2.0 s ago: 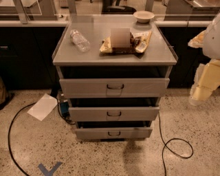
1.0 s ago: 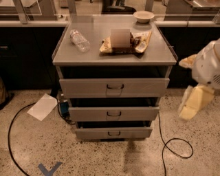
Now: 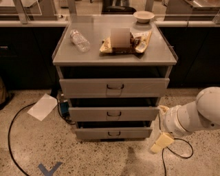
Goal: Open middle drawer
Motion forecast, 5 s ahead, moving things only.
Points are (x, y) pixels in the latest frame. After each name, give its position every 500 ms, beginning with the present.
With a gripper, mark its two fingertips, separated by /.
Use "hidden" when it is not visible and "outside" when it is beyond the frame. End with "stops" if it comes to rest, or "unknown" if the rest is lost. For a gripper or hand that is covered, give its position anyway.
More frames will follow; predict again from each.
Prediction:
robot gripper: (158, 107)/(152, 152) (154, 108)/(148, 152) (144, 111)/(140, 152) (138, 110)/(133, 147) (136, 110)/(131, 145) (130, 108)/(125, 141) (125, 104)/(121, 136) (125, 105)/(121, 137) (125, 105)/(121, 135) stops

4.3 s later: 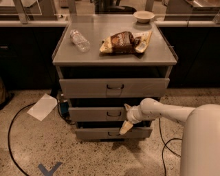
gray drawer with black handle: (114, 110) (114, 110) (114, 110) (114, 111) (114, 111) (114, 111) (114, 112) (114, 113) (114, 113) (114, 116) (114, 117)
robot gripper: (125, 104)/(121, 133) (125, 104)/(121, 134) (125, 104)/(120, 134) (125, 105)/(120, 135) (124, 106)/(120, 135) (124, 106)/(119, 136) (124, 107)/(120, 136) (124, 109)/(120, 138) (124, 110)/(120, 139) (124, 114)/(121, 142) (124, 114)/(121, 144)

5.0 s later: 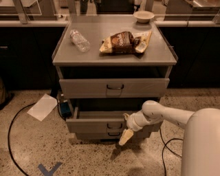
gray drawer with black handle: (114, 117) (114, 117) (114, 118) (114, 119) (114, 119) (114, 119) (114, 119) (114, 119) (114, 120) (114, 124) (115, 127)
robot gripper: (124, 114)/(121, 144) (123, 116)/(121, 146) (123, 118)/(122, 148) (123, 120)/(124, 151) (124, 123)/(127, 155) (124, 124)/(128, 156) (124, 121)/(127, 152) (125, 120)/(128, 150) (126, 122)/(129, 152) (127, 127)/(130, 156) (128, 133)/(133, 162)

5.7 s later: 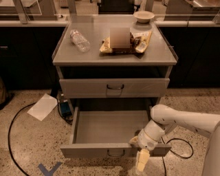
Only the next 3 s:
gray drawer with black handle: (115, 130) (115, 130) (115, 130) (115, 133) (115, 136) stops
robot gripper: (130, 142)/(139, 173) (130, 142)/(138, 173) (129, 142)/(136, 175) (130, 147)/(139, 175) (132, 158)/(146, 175) (132, 156)/(145, 175) (131, 149)/(145, 175)

